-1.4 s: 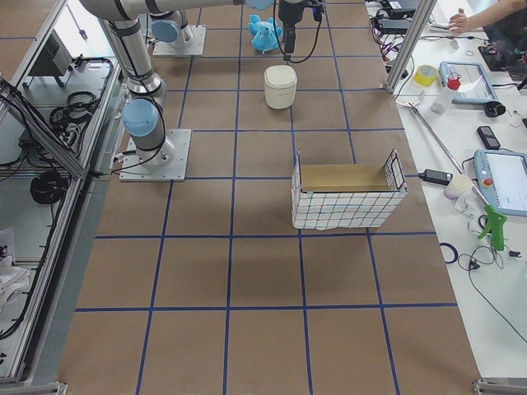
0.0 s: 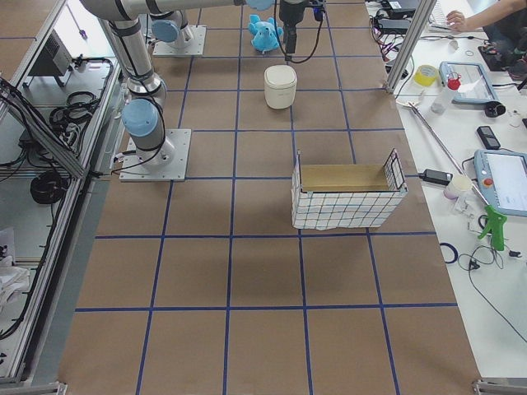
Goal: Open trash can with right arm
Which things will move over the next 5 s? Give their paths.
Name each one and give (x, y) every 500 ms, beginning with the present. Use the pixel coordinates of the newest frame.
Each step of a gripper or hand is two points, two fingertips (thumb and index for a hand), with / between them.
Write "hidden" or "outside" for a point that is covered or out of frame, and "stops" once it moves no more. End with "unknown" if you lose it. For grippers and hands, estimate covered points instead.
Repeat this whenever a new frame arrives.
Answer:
human hand: (455, 12)/(447, 16) (453, 13)/(446, 18) (451, 14)/(444, 19) (450, 14)/(443, 20) (450, 14)/(443, 20) (450, 15)/(442, 20) (450, 15)/(442, 21) (446, 14)/(439, 17) (440, 13)/(433, 9) (454, 18)/(448, 12) (471, 23)/(465, 16)

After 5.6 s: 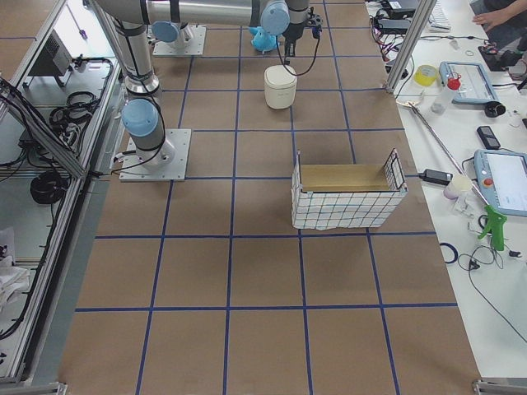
robot's right gripper: (287, 63)/(287, 63) (286, 71)/(286, 71) (286, 74)/(286, 74) (284, 80)/(284, 80) (282, 82)/(282, 82) (282, 80)/(282, 80) (281, 81)/(281, 81) (280, 81)/(280, 81) (280, 82)/(280, 82) (282, 73)/(282, 73) (282, 54)/(282, 54)

